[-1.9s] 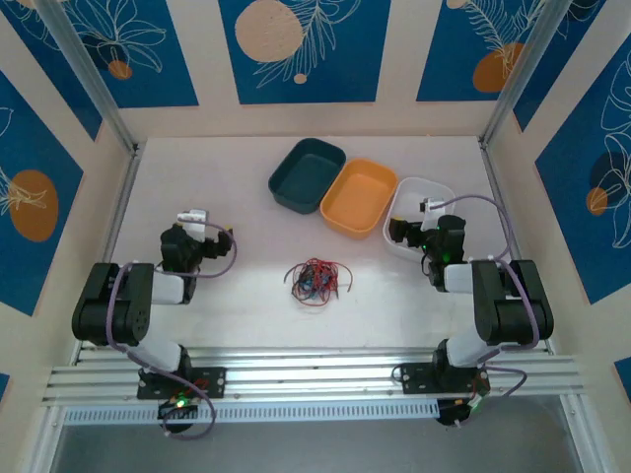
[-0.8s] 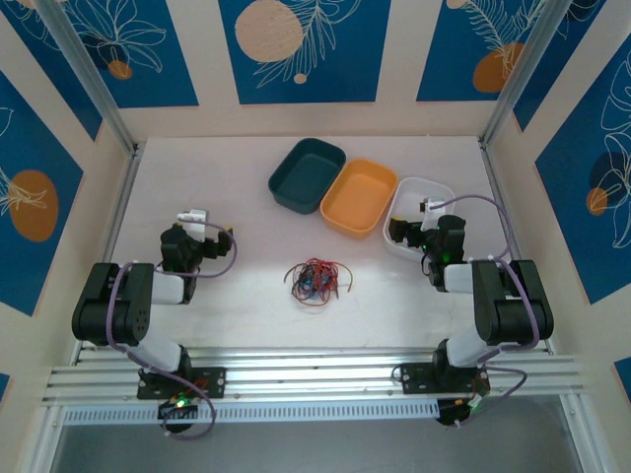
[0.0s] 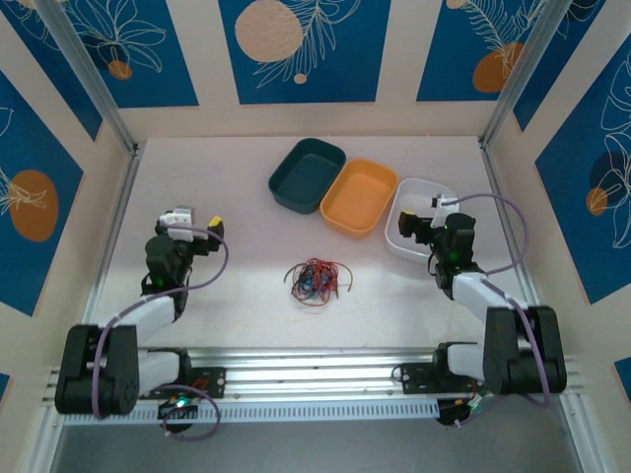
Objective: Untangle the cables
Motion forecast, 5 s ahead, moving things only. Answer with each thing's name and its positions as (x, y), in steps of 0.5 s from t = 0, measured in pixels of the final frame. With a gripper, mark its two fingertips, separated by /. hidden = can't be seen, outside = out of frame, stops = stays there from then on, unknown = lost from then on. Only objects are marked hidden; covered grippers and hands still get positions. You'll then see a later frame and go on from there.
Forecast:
red cable: (324, 273) (324, 273) (324, 273) (324, 273) (323, 263) (322, 254) (319, 243) (308, 228) (308, 206) (342, 186) (368, 202)
red cable: (315, 277) (316, 277) (317, 277) (317, 277) (317, 271) (317, 266) (316, 262) (312, 268) (316, 270) stops
long red cable: (314, 283) (315, 283) (315, 283) (315, 283) (315, 278) (315, 272) (313, 269) (309, 273) (315, 275) stops
tangled bundle of blue, black and red cables: (314, 281) (314, 281) (314, 281) (314, 281) (314, 274) (314, 267) stops
robot's left gripper: (178, 215)/(214, 218) (212, 223)/(244, 225) (267, 261)/(296, 269) (292, 270)/(309, 275) (296, 264)/(305, 267) (280, 251)/(290, 253) (274, 250)/(286, 253) (259, 234)/(289, 239) (258, 236)/(291, 241) (262, 238)/(294, 244) (264, 239)/(296, 245)
robot's right gripper: (408, 212)/(442, 213) (388, 216)/(423, 218) (342, 267)/(367, 263) (336, 266)/(357, 263) (334, 265)/(348, 262) (332, 242)/(332, 242) (335, 217)/(335, 217) (317, 204)/(317, 204) (319, 196)/(319, 196) (388, 160)/(389, 160) (455, 169)/(455, 169)

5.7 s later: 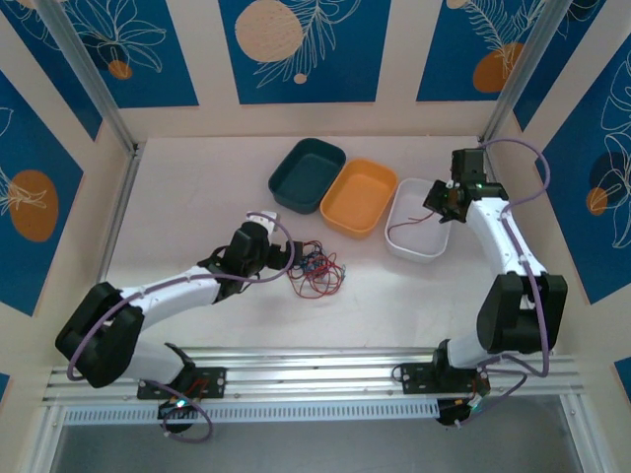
red cable: (405, 225) (403, 225) (400, 229) (394, 226) (396, 226) (404, 223) (416, 219) stops
red cable: (317, 270) (317, 270) (317, 270) (317, 270) (317, 270) (317, 270) (317, 270) (317, 270) (316, 270) (315, 270) (311, 254)
robot's right gripper: (438, 204)/(439, 204) (422, 222)/(423, 223) (401, 220)/(402, 220) (394, 211)/(395, 211) (406, 222)/(407, 222) (410, 215)/(427, 221) (361, 232)/(377, 236) (327, 257)/(339, 260) (328, 257)/(332, 258) (318, 254)/(318, 254) (306, 232)/(306, 232)

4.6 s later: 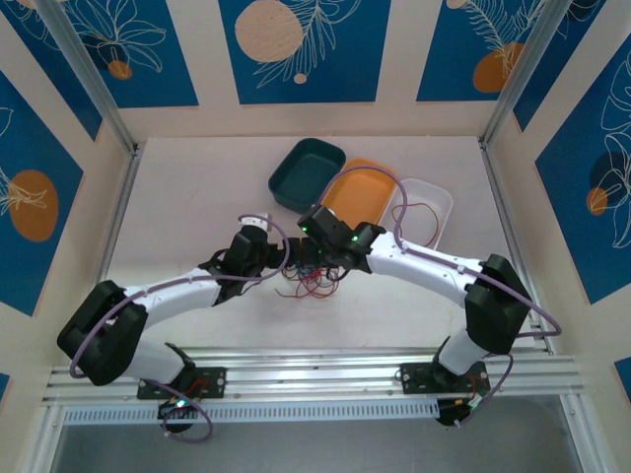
red cable: (314, 270) (310, 250) (307, 235) (306, 218) (304, 208) (302, 200) (382, 206) (411, 221) (413, 224) stops
robot's right gripper: (312, 252)/(313, 252) (306, 227)/(306, 227) (302, 215)/(303, 215) (305, 196)/(306, 196) (303, 191)/(303, 191) (310, 176)/(310, 176) (394, 155)/(395, 155) (432, 175)/(433, 175) (432, 176)/(433, 177) (426, 185)/(426, 185) (418, 197)/(419, 197)

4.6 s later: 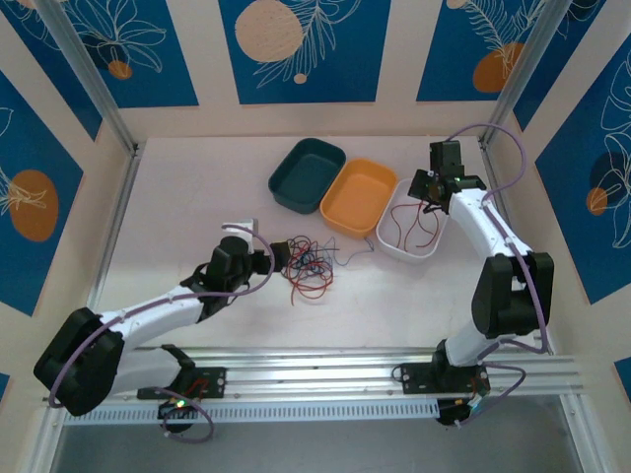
robot's right gripper: (426, 188)/(426, 188) (417, 198)/(417, 198) (405, 208)/(405, 208) (417, 190)/(417, 190) (430, 187)/(430, 187) (411, 200)/(413, 199) (405, 201)/(420, 200) (365, 205)/(382, 207) (307, 237)/(322, 237) (299, 239)/(309, 239) (296, 244)/(303, 244)

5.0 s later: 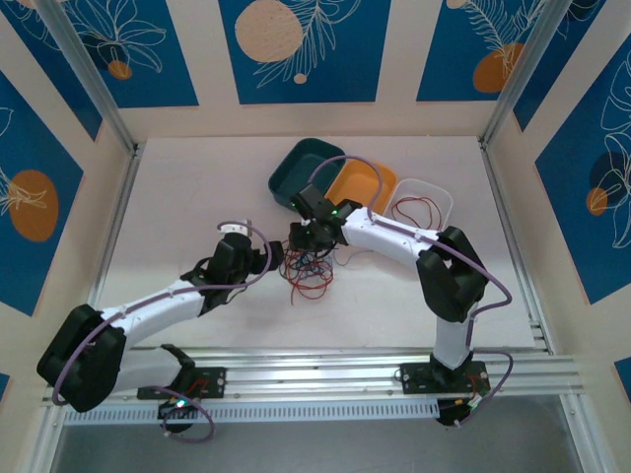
long red cable: (308, 271) (307, 273) (302, 267) (297, 250) (292, 233) (290, 220) (294, 212) (312, 204) (362, 223) (389, 201) (409, 184)
robot's right gripper: (296, 244)/(303, 244) (292, 246)/(292, 246) (284, 222)/(284, 222) (280, 201)/(280, 201) (277, 164)/(277, 164) (284, 145)/(284, 145) (299, 135)/(299, 135) (337, 129)/(338, 129) (385, 139)/(385, 139) (399, 108)/(400, 108) (446, 89)/(446, 89)

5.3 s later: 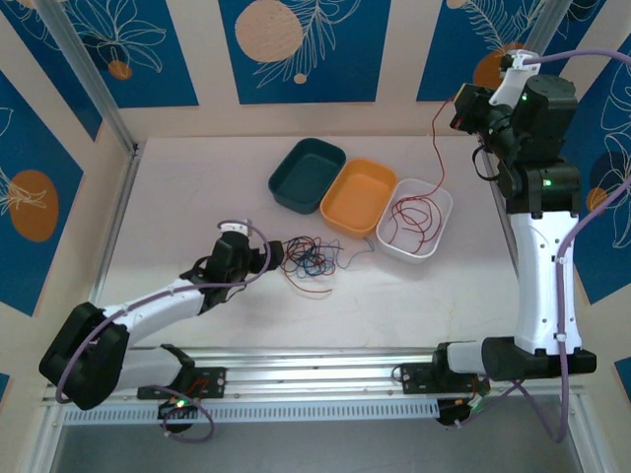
long red cable: (422, 190) (420, 200) (418, 209) (416, 216) (414, 221) (414, 223) (414, 224) (413, 226) (413, 227) stops
robot's right gripper: (467, 89)/(467, 89) (463, 97)/(463, 97) (442, 139)/(442, 139) (438, 157)/(438, 157) (421, 178)/(421, 178) (421, 186)/(421, 186) (419, 199)/(420, 199) (412, 190)/(426, 193) (409, 212)/(425, 215) (419, 239)/(433, 242) (418, 228)/(423, 229)

